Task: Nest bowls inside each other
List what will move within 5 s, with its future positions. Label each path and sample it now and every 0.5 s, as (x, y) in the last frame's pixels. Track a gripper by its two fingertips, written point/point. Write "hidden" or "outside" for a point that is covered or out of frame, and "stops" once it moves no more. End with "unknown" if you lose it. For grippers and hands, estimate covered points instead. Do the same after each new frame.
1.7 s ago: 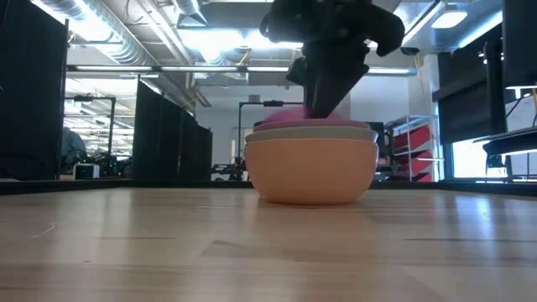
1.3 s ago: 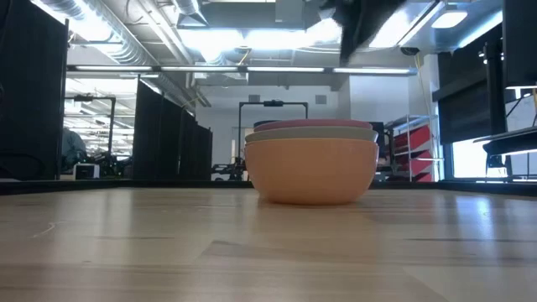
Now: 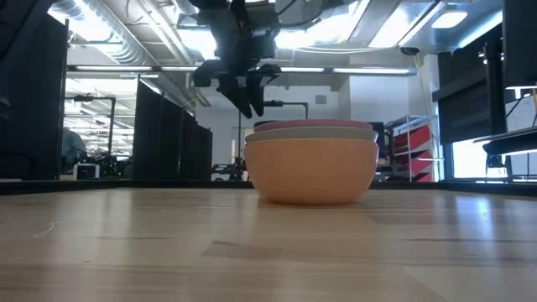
orange-red cup: hidden hidden hidden (217, 125) (208, 127) (200, 158) stops
dark teal cup: (272, 148) (272, 148) (261, 141) (218, 106) (209, 103) (201, 136) stops
robot's left gripper: (263, 115)/(253, 117) (262, 131)/(251, 132) (249, 147)/(249, 147) (197, 103)/(197, 103) (205, 107)/(205, 107) (195, 137)/(195, 137) (196, 137)/(195, 137) (192, 126)/(188, 123) (204, 88)/(202, 84) (192, 7)/(192, 7) outside
robot's right gripper: outside outside outside outside/(420, 4) (432, 15)/(429, 27) (435, 17)/(432, 31) (434, 16)/(432, 30) (434, 16)/(432, 30) (434, 15)/(431, 29) (429, 4)/(428, 7) outside

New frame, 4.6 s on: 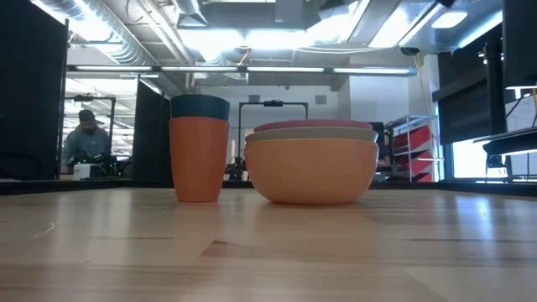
robot's left gripper: outside outside (130, 1)/(130, 1) outside outside outside outside outside outside outside (113, 19)/(113, 19)
robot's right gripper: outside outside (447, 35)/(447, 35) (432, 13)/(432, 13) (425, 23)/(425, 23) (425, 55)/(425, 55) (425, 64)/(425, 64) stops

